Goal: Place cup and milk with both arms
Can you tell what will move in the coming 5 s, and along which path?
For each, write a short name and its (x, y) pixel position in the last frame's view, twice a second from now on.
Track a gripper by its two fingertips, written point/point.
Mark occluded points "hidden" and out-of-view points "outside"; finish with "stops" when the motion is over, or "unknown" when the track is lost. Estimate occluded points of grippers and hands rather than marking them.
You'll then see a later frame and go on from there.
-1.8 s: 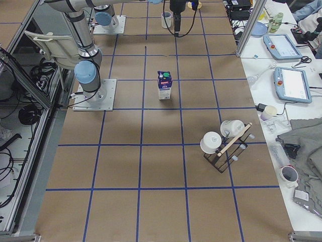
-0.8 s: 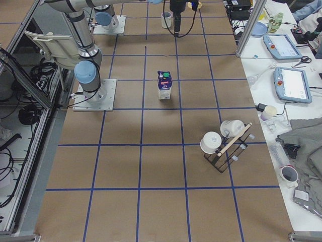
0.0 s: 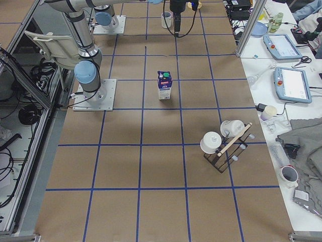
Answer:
white cup: (167, 20) (167, 20) (167, 20) (167, 20) (167, 20) (167, 20) (167, 20) (171, 20) (177, 20) (182, 21) (185, 31)
robot's left gripper: outside outside outside outside/(169, 4) (162, 4)/(168, 9) (160, 10)/(166, 15) (161, 12)/(166, 17) (163, 16)/(164, 17) (169, 13)/(170, 13) (178, 15)/(179, 16) (180, 29)/(180, 29)

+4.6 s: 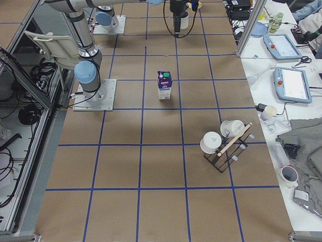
white cup: (183, 21) (185, 33) (186, 42) (186, 44) (187, 47) stops
robot's left gripper: (179, 17)/(179, 17) (180, 31)/(181, 31) (182, 39)/(182, 40) (182, 43)/(183, 44) (181, 41)/(187, 43) (184, 25)/(193, 29) (188, 3)/(193, 10) outside outside outside outside
robot's right gripper: (176, 28)/(176, 37) (176, 28)/(176, 37) (176, 28)/(176, 37) (176, 28)/(176, 37) (176, 28)/(176, 37) (176, 28)/(176, 37) (176, 29)/(176, 38) (172, 35)/(174, 45) (170, 49)/(172, 60) (168, 65)/(172, 76) (164, 70)/(168, 81)

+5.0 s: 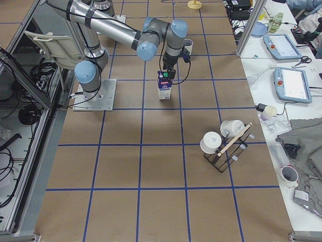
blue and white milk carton: (165, 85) (165, 85) (166, 85) (171, 81) (181, 73) (191, 62) (189, 58) (188, 53) stops
robot's right gripper: (165, 70)/(168, 81) (164, 73)/(166, 82) (164, 76)/(165, 81) (170, 72)/(171, 76) (180, 61)/(181, 66) (190, 50)/(191, 55) (189, 46)/(190, 50) (188, 42)/(189, 46) (188, 41)/(188, 45) (187, 39)/(188, 47) (188, 30)/(190, 40)

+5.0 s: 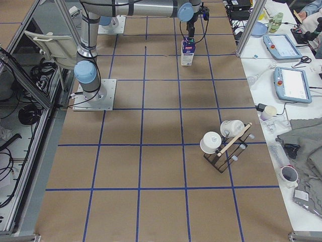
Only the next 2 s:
robot's right gripper: (188, 30)/(190, 40) (178, 21)/(180, 31) (172, 22)/(173, 31) (174, 26)/(175, 36) (173, 27)/(174, 36)

